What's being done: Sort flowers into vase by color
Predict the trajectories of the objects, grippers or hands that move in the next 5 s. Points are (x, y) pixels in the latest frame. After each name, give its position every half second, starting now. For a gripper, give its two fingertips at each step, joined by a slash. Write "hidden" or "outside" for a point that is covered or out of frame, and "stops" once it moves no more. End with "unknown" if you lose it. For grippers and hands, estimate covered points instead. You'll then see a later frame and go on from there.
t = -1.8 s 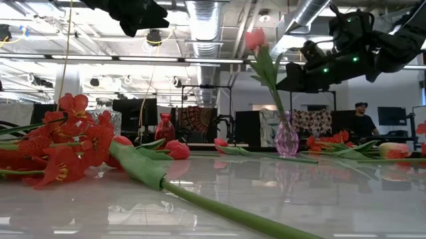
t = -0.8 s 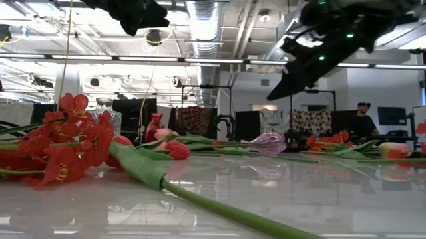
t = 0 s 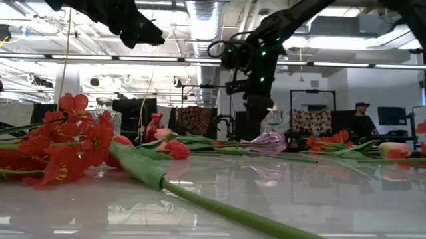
purple glass vase: (266, 143) (266, 143) (266, 143) (266, 143) (269, 143) (272, 131) (278, 111) (272, 83) (271, 64) (272, 74) (277, 84)
bunch of pink tulips: (203, 141) (203, 141) (203, 141) (203, 141) (205, 141) (208, 135) (209, 94) (231, 41) (259, 13) (263, 18) (256, 28)
robot's left gripper: (164, 42)/(161, 35) (162, 52)/(160, 47) (163, 51)/(161, 45) (163, 50)/(161, 44) (163, 51)/(161, 45) (154, 28)/(151, 20) (146, 20)/(144, 11) stops
robot's right gripper: (250, 133)/(249, 130) (251, 149)/(251, 146) (250, 151)/(250, 148) (249, 150)/(250, 148) (252, 150)/(253, 148) (251, 131)/(252, 132) (255, 102)/(255, 104) (253, 72)/(254, 75) (266, 35)/(267, 40) (264, 55)/(265, 59) (267, 66)/(268, 70)

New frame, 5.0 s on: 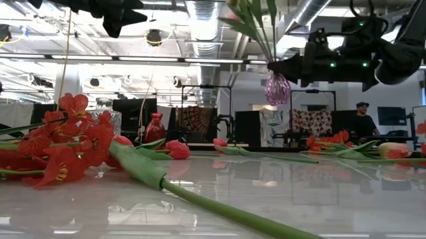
purple glass vase: (277, 84) (269, 103) (265, 103) (264, 67) (263, 55) (262, 52) (263, 53) (263, 54) (262, 55) (260, 55) (256, 58)
bunch of pink tulips: (256, 28) (246, 46) (245, 44) (259, 14) (264, 5) (265, 4) (265, 4) (265, 5) (265, 6) (264, 6) (261, 8)
robot's left gripper: (146, 18)/(143, 8) (147, 19)/(144, 8) (157, 34)/(155, 24) (211, 30)/(210, 20) (247, 46)/(248, 37) (247, 54)/(252, 43) (270, 63)/(277, 48) (271, 62)/(278, 50) (272, 62)/(277, 52) (270, 64)/(275, 55) (260, 70)/(265, 62)
robot's right gripper: (267, 66)/(268, 70) (260, 90)/(262, 92) (258, 89)/(260, 91) (258, 46)/(257, 51) (260, 29)/(258, 36) (259, 31)/(257, 37) (259, 31)/(257, 37) (259, 32)/(257, 38) (257, 36)/(256, 42) (261, 43)/(255, 58) (264, 40)/(257, 54)

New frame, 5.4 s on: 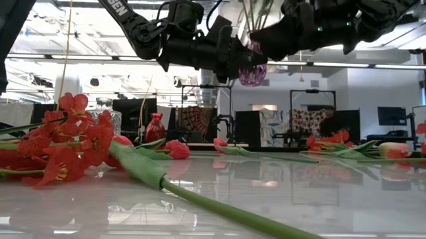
purple glass vase: (253, 61) (253, 87) (252, 113) (252, 133) stops
bunch of pink tulips: (257, 9) (254, 28) (250, 46) (248, 61) stops
robot's left gripper: (261, 68)/(266, 60) (261, 69)/(266, 61) (261, 69)/(267, 59) (261, 73)/(264, 68) (261, 72)/(265, 66) (247, 79)/(249, 74) (216, 81)/(213, 81) (165, 83)/(155, 77) (137, 72)/(125, 62) (140, 57)/(129, 46) (139, 59)/(127, 47)
robot's right gripper: (250, 38)/(246, 49) (247, 30)/(244, 42) (246, 36)/(245, 44) (246, 43)/(246, 44) (247, 46)/(247, 55) (260, 53)/(258, 63) (277, 58)/(274, 68) (304, 89)/(301, 99) (344, 114)/(346, 121) (319, 137)/(336, 137) (325, 157)/(340, 155)

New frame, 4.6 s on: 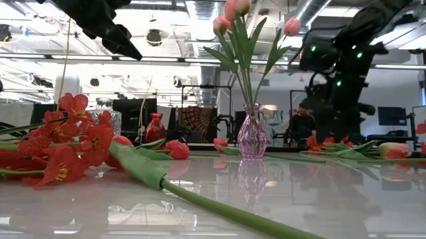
pink and yellow tulip: (363, 151) (362, 148) (361, 136) (351, 87) (340, 43) (342, 41) (345, 39) (339, 40) (323, 46) (309, 50) (300, 53)
robot's left gripper: (140, 58)/(128, 46) (139, 59)/(128, 47) (138, 60)/(128, 47) (144, 50)/(134, 38) (152, 8)/outside outside outside outside (242, 10)/(224, 48) (251, 40)/(239, 67) (249, 51)/(241, 70)
robot's right gripper: (318, 143)/(335, 142) (326, 158)/(340, 156) (340, 147)/(341, 147) (323, 87)/(324, 87) (319, 23)/(319, 23) outside outside (285, 36)/(285, 38) (277, 39)/(277, 42) (265, 42)/(265, 45) (261, 46)/(261, 49)

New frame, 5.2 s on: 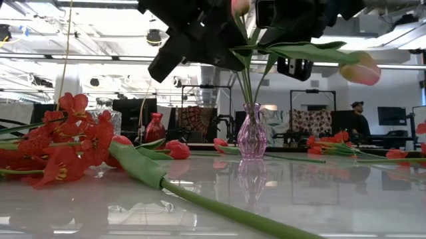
pink and yellow tulip: (297, 54) (295, 58) (263, 48) (180, 12) hidden hidden (136, 1) (166, 1) (178, 1) hidden hidden
robot's left gripper: (248, 55)/(243, 68) (247, 63)/(247, 63) (247, 65)/(247, 65) (219, 16)/(219, 16) outside outside outside outside outside outside outside
robot's right gripper: (260, 47)/(260, 50) (262, 52)/(262, 57) (267, 40)/(265, 59) (305, 7)/(297, 29) outside/(306, 8) outside outside outside outside outside outside

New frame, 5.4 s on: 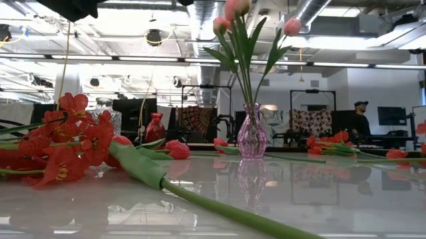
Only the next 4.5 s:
pink and yellow tulip: hidden (270, 5) (275, 29) (276, 32) (278, 33) (277, 33) (276, 33) (271, 38) (265, 45) (257, 50)
robot's left gripper: outside outside (185, 4)/outside (185, 8)/outside (169, 1)/outside (163, 1)/outside stops
robot's right gripper: outside (268, 9)/(268, 9) (270, 41)/(270, 41) (269, 46)/(269, 46) (270, 46)/(270, 46) (270, 46)/(270, 46) (267, 48)/(267, 48) (265, 52)/(265, 52) (255, 70)/(256, 70) (251, 75)/(252, 75)

